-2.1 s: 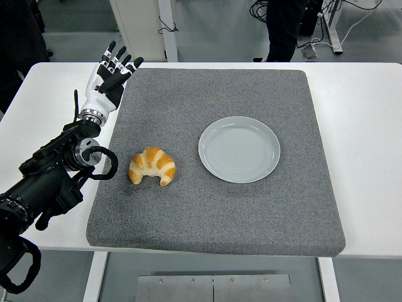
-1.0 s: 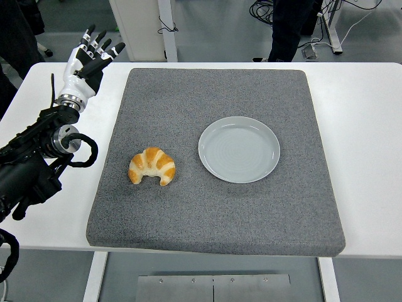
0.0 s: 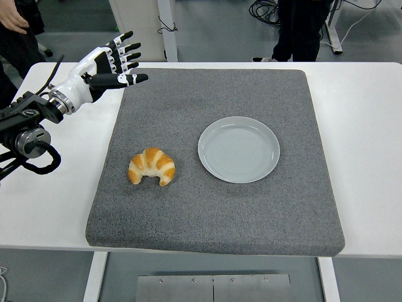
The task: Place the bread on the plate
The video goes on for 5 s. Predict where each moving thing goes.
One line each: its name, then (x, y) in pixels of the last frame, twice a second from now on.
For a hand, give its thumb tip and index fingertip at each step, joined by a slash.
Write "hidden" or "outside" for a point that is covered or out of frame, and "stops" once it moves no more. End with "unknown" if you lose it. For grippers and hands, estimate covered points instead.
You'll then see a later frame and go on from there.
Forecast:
croissant: (152, 165) (152, 165) (152, 165) (152, 165) (152, 165) (152, 165) (152, 165) (152, 164) (148, 149) (140, 111) (134, 67)
black and white robot hand: (147, 77)/(132, 33) (149, 120)/(152, 66) (144, 150)/(161, 94) (139, 168)/(164, 113) (139, 175)/(164, 121) (145, 179)/(169, 125) (151, 181)/(173, 135) (151, 179)/(172, 148) (149, 162)/(166, 139) (142, 125)/(159, 100) (138, 83)/(154, 56)

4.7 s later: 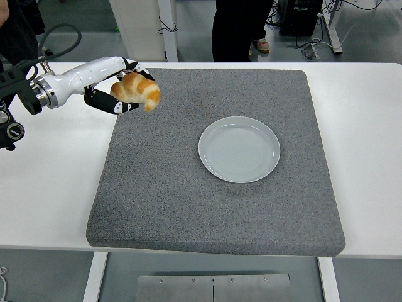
croissant: (136, 91) (133, 48) (184, 57) (207, 88) (227, 116) (228, 129) (229, 134) (230, 136) (232, 147) (232, 150) (232, 152)
black and white robot hand: (138, 106)/(155, 81) (137, 65)/(154, 36) (186, 72)/(204, 45) (208, 102)/(228, 78) (226, 130)/(247, 108) (227, 142)/(248, 120) (228, 146)/(248, 125) (230, 148)/(249, 127) (231, 158)/(249, 138) (232, 161)/(251, 138) (229, 164)/(254, 127)

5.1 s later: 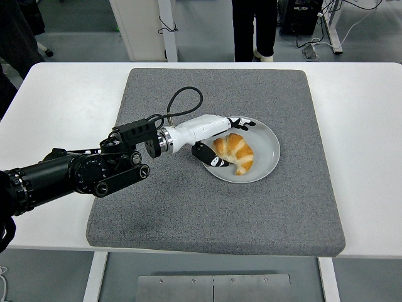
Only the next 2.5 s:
black and white robot hand: (229, 164)/(255, 124) (236, 130)/(248, 77) (209, 81)/(197, 28) (154, 38)/(121, 1) (149, 32)/(114, 12) (138, 35)/(106, 27)

